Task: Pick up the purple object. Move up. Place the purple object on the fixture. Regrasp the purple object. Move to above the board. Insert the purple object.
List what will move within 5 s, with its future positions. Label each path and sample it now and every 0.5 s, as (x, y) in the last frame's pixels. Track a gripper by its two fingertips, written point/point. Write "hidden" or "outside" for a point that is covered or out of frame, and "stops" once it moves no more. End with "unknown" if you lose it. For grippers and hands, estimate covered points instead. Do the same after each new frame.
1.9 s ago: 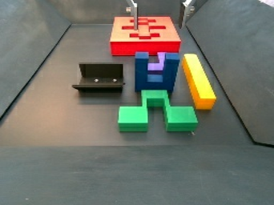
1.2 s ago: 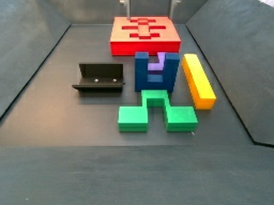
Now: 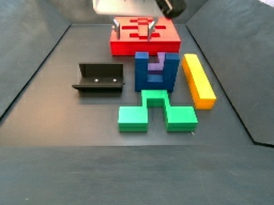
purple U-shaped block: (153, 64) (153, 64) (153, 64) (153, 64) (152, 64) (152, 63) (153, 64) (153, 64) (154, 53) (148, 39) (139, 26)
gripper: (118, 37)/(146, 39) (120, 49)/(146, 51) (121, 55)/(146, 56) (123, 58)/(148, 59) (129, 59)/(144, 59) (132, 58)/(143, 58) (134, 59)/(146, 59) (133, 59)/(145, 59) (133, 45)/(145, 45) (126, 36)/(138, 37) (120, 13)/(133, 16)

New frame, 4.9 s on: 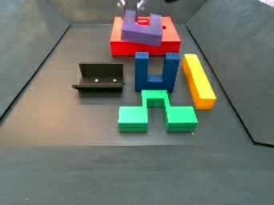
purple U-shaped block: (142, 28) (127, 19) (112, 10) (106, 5) (104, 3) (98, 3) (91, 10) (83, 25) (83, 40) (88, 54) (94, 62)
gripper: (122, 18)/(135, 20) outside/(121, 1) outside outside outside outside outside (56, 10)/(73, 11) (60, 26)/(75, 28) (67, 39)/(82, 41) (71, 47)/(86, 48)

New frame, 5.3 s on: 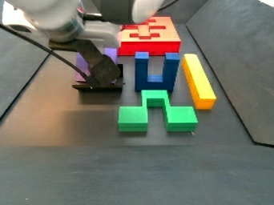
gripper: (76, 49)/(90, 50) (75, 49)/(89, 51) (75, 50)/(89, 51) (61, 40)/(95, 44) (49, 16)/(87, 19) (49, 14)/(86, 12) (50, 17)/(86, 9) (52, 16)/(88, 9) (57, 16)/(92, 14) (60, 19)/(93, 22) (56, 17)/(89, 22)

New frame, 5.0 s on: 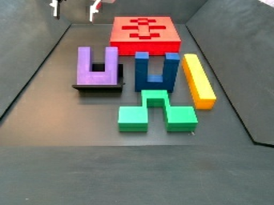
purple U-shaped block: (98, 66) (98, 66) (98, 66) (98, 66) (98, 66) (98, 66) (94, 66) (95, 65) (93, 64) (88, 47) hidden
gripper: (56, 17)/(89, 22) (53, 24)/(85, 28) (58, 39)/(90, 42) (66, 43)/(98, 46) (63, 49)/(94, 53) (65, 55)/(96, 59) (75, 55)/(88, 56) (75, 54)/(89, 56) (74, 54)/(88, 56) (67, 35)/(82, 36) outside

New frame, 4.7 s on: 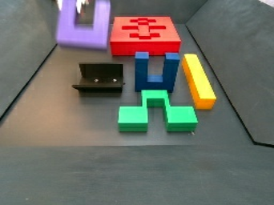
purple U-shaped block: (83, 23) hidden hidden hidden hidden hidden (142, 0) (144, 2) (146, 4) (146, 5) (147, 6)
gripper: (60, 9)/(77, 11) outside outside outside outside outside outside outside outside outside outside

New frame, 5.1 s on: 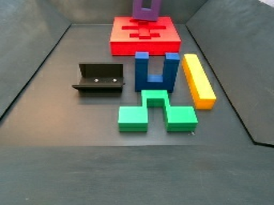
purple U-shaped block: (147, 6) (145, 7) (144, 8) (142, 8) (142, 9) (142, 8) (141, 8) (143, 9) stops

